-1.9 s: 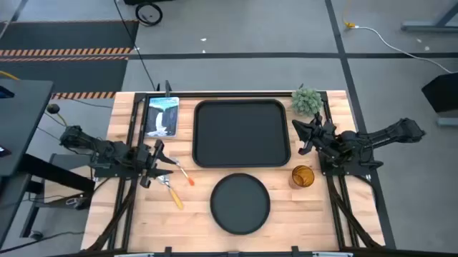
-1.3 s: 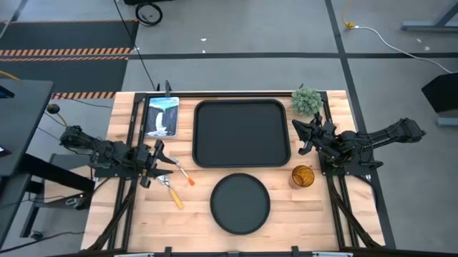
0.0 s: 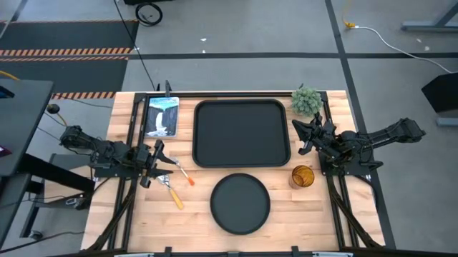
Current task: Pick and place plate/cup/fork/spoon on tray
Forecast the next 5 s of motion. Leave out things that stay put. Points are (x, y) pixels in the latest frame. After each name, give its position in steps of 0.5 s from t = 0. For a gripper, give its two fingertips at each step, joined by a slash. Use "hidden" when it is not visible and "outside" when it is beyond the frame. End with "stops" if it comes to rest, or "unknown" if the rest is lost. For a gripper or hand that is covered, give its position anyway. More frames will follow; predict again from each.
robot's left gripper: (175, 164)/(173, 172) (174, 162)/(171, 169) (167, 156)/(163, 163) (167, 156)/(164, 164) (168, 154)/(165, 162) (171, 157)/(169, 165) stops
robot's right gripper: (292, 121)/(292, 120) (298, 116)/(298, 116) (299, 117)/(299, 117) (283, 120)/(284, 119) (284, 147)/(284, 146) (289, 148)/(289, 147) (291, 150)/(291, 148) (304, 163)/(304, 157) (300, 168)/(301, 162) (300, 171)/(300, 164) (300, 171)/(300, 165)

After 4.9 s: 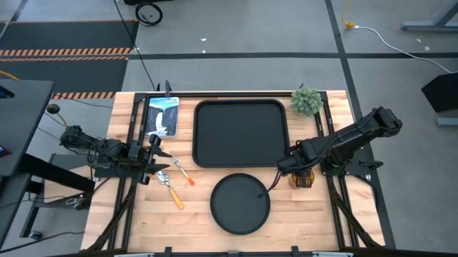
amber glass cup: (301, 177) (299, 178) (294, 166) (290, 153) (279, 128) (274, 109) (275, 106) stops
robot's right gripper: (300, 172)/(300, 165) (297, 170)/(297, 169) (298, 169)/(298, 168) (293, 154)/(293, 153) (275, 118)/(276, 117) (275, 100)/(276, 100) (277, 98)/(278, 98) (276, 98)/(278, 96) (277, 99)/(280, 95) (278, 94)/(282, 89) (267, 97)/(271, 91)

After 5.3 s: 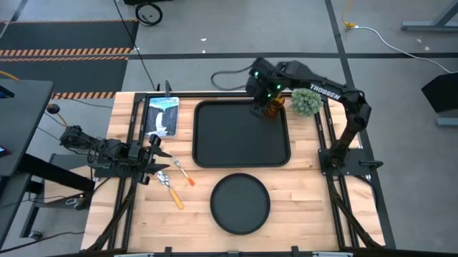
round black plate: (240, 203) (240, 203) (240, 203) (240, 203) (240, 203) (240, 203) (242, 204) (243, 202) (237, 187) (232, 161) (233, 139)
robot's right gripper: (250, 110)/(252, 103) (244, 140)/(245, 132) (244, 165)/(246, 156) (250, 178)/(252, 171) (257, 184)/(262, 180) (262, 191)/(267, 186) (265, 192)/(268, 189) (266, 188)/(266, 188) (257, 169)/(257, 169) (247, 135)/(247, 135) (252, 119)/(252, 119)

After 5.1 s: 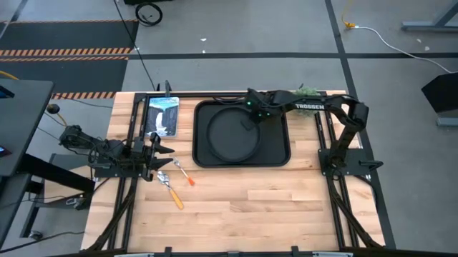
round black plate: (233, 135) (235, 136) (240, 138) (242, 136) (251, 138) (260, 140) stops
robot's left gripper: (174, 151)/(173, 159) (174, 151)/(173, 159) (174, 151)/(173, 159) (174, 151)/(173, 158) (174, 151)/(173, 158) (174, 150)/(173, 156) (181, 157)/(181, 162) (176, 153)/(180, 155) (170, 163)/(175, 164) (175, 167)/(180, 166) (178, 170)/(183, 169)
robot's right gripper: (252, 119)/(252, 119) (254, 120)/(254, 120) (260, 125)/(263, 123) (252, 141)/(253, 137) (270, 149)/(272, 145) (281, 148)/(283, 144) (253, 144)/(254, 140) (240, 110)/(243, 106) (234, 107)/(235, 103) (227, 110)/(228, 106) (225, 111)/(226, 107)

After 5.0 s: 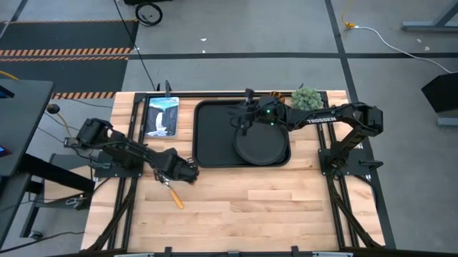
fork with orange handle: (183, 171) (183, 171) (183, 171) (182, 170) (184, 157) (205, 140) (216, 137) (222, 137) stops
robot's left gripper: (178, 170)/(183, 169) (179, 171)/(184, 169) (180, 172)/(182, 171) (181, 171)/(181, 171) (184, 150)/(184, 150) (206, 133)/(206, 133) (224, 134)/(224, 134) (224, 135)/(224, 135) (221, 136)/(222, 136) (220, 138)/(223, 138) (208, 181)/(210, 182)
robot's right gripper: (225, 111)/(226, 107) (225, 112)/(225, 109) (225, 113)/(225, 109) (225, 113)/(225, 109) (225, 114)/(226, 110) (227, 115)/(227, 111) (238, 104)/(239, 100) (250, 99)/(252, 95) (249, 101)/(251, 98) stops

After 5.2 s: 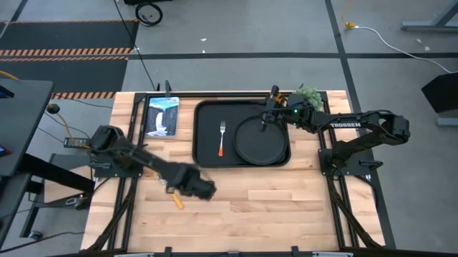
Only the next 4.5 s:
spoon with yellow handle: (170, 190) (170, 190) (170, 190) (174, 188) (175, 181) (183, 158) (201, 139) (210, 134) stops
robot's left gripper: (194, 192)/(196, 192) (172, 198)/(178, 197) (171, 198)/(179, 197) (174, 198)/(177, 198) (176, 192)/(179, 191) (185, 167)/(187, 167) (203, 141)/(205, 141) (209, 143)/(212, 143) (209, 142)/(212, 143) (209, 139)/(214, 140)

